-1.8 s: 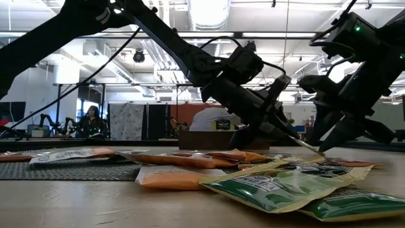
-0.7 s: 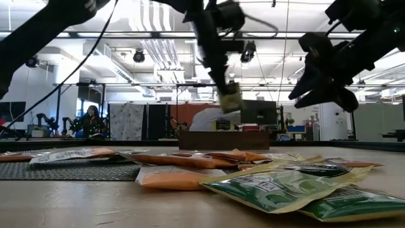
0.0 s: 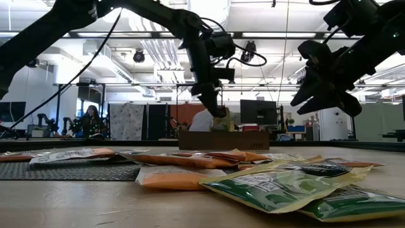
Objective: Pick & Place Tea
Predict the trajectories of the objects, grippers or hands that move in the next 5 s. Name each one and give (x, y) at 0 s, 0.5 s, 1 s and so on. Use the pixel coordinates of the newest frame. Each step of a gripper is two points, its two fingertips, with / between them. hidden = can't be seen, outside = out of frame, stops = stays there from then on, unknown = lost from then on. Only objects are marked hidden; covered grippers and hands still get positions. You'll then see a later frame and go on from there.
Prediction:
yellow tea packet: (222, 120) (224, 120) (224, 126) (228, 127) stops
red tea packet: (192, 155) (192, 155) (192, 155) (192, 155) (192, 155) (192, 155) (192, 155) (192, 155) (185, 155) (181, 155) (178, 155)
robot's left gripper: (215, 116)/(215, 116) (220, 116)/(220, 116) (221, 123)/(221, 123) (226, 120)/(226, 121) (225, 105)/(225, 107) (223, 110)/(224, 109) (223, 131)/(226, 127) (225, 133)/(227, 128) (220, 144)/(224, 140) (217, 158)/(222, 153) (228, 148)/(233, 141)
robot's right gripper: (292, 106)/(298, 113) (296, 110)/(301, 117) (296, 110)/(302, 117) (296, 111)/(302, 117) (296, 111)/(302, 117) (299, 128)/(305, 135) (269, 142)/(277, 151) (260, 138)/(267, 147) (257, 161)/(262, 166) (257, 160)/(262, 165) (255, 160)/(259, 164)

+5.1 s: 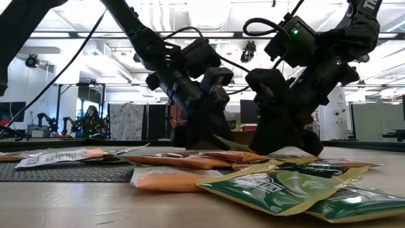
yellow tea packet: (233, 146) (237, 109) (238, 93) (234, 108) (230, 122) (230, 127) (230, 129) stops
robot's left gripper: (228, 147)/(232, 142) (230, 124)/(230, 124) (227, 95)/(227, 95) (226, 116)/(226, 116) (229, 123)/(229, 123) (230, 121)/(230, 122) (235, 109)/(235, 111) (240, 105)/(239, 106) (242, 122)/(242, 123) (234, 121)/(234, 123) (241, 123)/(241, 124)
robot's right gripper: (253, 158)/(257, 162) (261, 131)/(265, 134) (283, 98)/(286, 100) (286, 110)/(290, 112) (287, 115)/(290, 117) (287, 115)/(290, 117) (287, 115)/(290, 117) (287, 115)/(291, 117) (288, 116)/(291, 118) (288, 116)/(292, 119) (293, 122)/(297, 124)

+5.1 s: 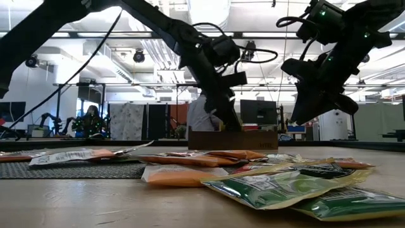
orange and white tea packet: (233, 155) (233, 155) (233, 155) (233, 155) (233, 155) (233, 155) (233, 155) (233, 155) (233, 155) (224, 153) (220, 153)
robot's left gripper: (239, 127)/(239, 128) (231, 127)/(231, 129) (229, 123)/(230, 124) (233, 110)/(233, 110) (221, 119)/(221, 119) (163, 111)/(165, 110) (120, 107)/(121, 105) (132, 102)/(132, 99) (169, 105)/(169, 102) (187, 129)/(188, 125) (187, 145)/(189, 140)
robot's right gripper: (293, 122)/(297, 124) (293, 122)/(297, 124) (293, 122)/(297, 124) (294, 123)/(298, 125) (299, 127)/(302, 130) (275, 124)/(277, 129) (233, 112)/(236, 118) (231, 117)/(236, 124) (252, 145)/(258, 151) (252, 161)/(259, 166) (242, 155)/(249, 160)

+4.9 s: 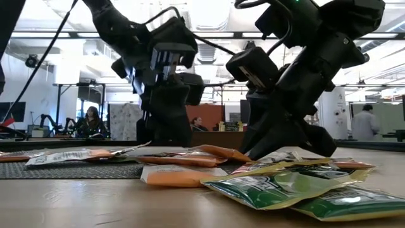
orange and white tea packet: (220, 153) (218, 153) (217, 153) (216, 153) (218, 149) (220, 146) (218, 142) (209, 116) (202, 100) (203, 121) (207, 127)
robot's left gripper: (186, 144)/(188, 138) (200, 137)/(202, 132) (188, 150)/(191, 146) (184, 151)/(189, 144) (188, 157)/(192, 149) (202, 145)/(206, 136) (205, 137)/(205, 137) (189, 100)/(189, 100) (195, 92)/(195, 92) (196, 121)/(196, 121) (202, 125)/(202, 125)
robot's right gripper: (244, 156)/(250, 161) (241, 154)/(247, 159) (240, 154)/(246, 159) (239, 153)/(245, 158) (235, 150)/(241, 156) (236, 150)/(242, 156) (237, 151)/(243, 156) (237, 116)/(241, 120) (248, 99)/(252, 103) (249, 103)/(254, 106) (253, 109)/(258, 112)

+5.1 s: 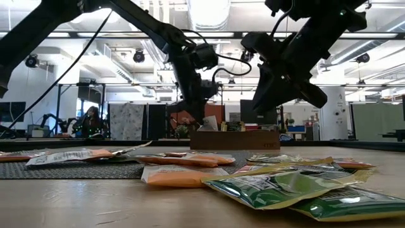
robot's left gripper: (203, 124)/(203, 124) (203, 126)/(202, 126) (207, 122)/(206, 122) (207, 122)/(206, 123) (208, 121)/(206, 123) (208, 120)/(206, 122) (205, 118)/(204, 120) (195, 110)/(194, 111) (157, 101)/(155, 97) (103, 128)/(100, 124) (144, 117)/(140, 114)
robot's right gripper: (253, 110)/(258, 113) (253, 112)/(257, 115) (253, 112)/(258, 115) (253, 113)/(258, 116) (253, 113)/(258, 116) (254, 113)/(258, 116) (254, 113)/(258, 116) (254, 113)/(259, 116) (252, 113)/(257, 117) (243, 104)/(248, 108) (241, 104)/(246, 109)

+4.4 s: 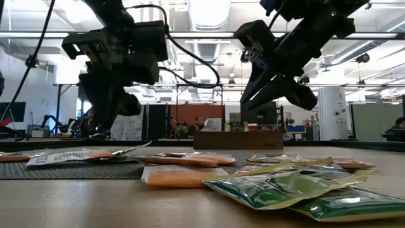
red tea packet: (182, 155) (182, 155) (182, 155) (182, 155) (188, 152) (199, 147) (203, 144) (233, 119) (258, 103) (262, 119) (263, 131)
robot's left gripper: (105, 127)/(101, 123) (136, 120)/(133, 116) (153, 116)/(150, 112) (170, 131)/(168, 128) (171, 158)/(169, 156) (179, 158)/(177, 156) (181, 156)/(179, 154) (170, 116)/(168, 114) (174, 74)/(173, 70) (176, 79)/(177, 75) (176, 81)/(177, 78)
robot's right gripper: (243, 104)/(247, 108) (241, 99)/(245, 104) (237, 116)/(242, 122) (216, 129)/(222, 135) (212, 140)/(223, 149) (207, 138)/(217, 146) (210, 140)/(214, 143) (234, 106)/(234, 106) (264, 96)/(264, 96) (266, 115)/(266, 115) (264, 127)/(264, 127)

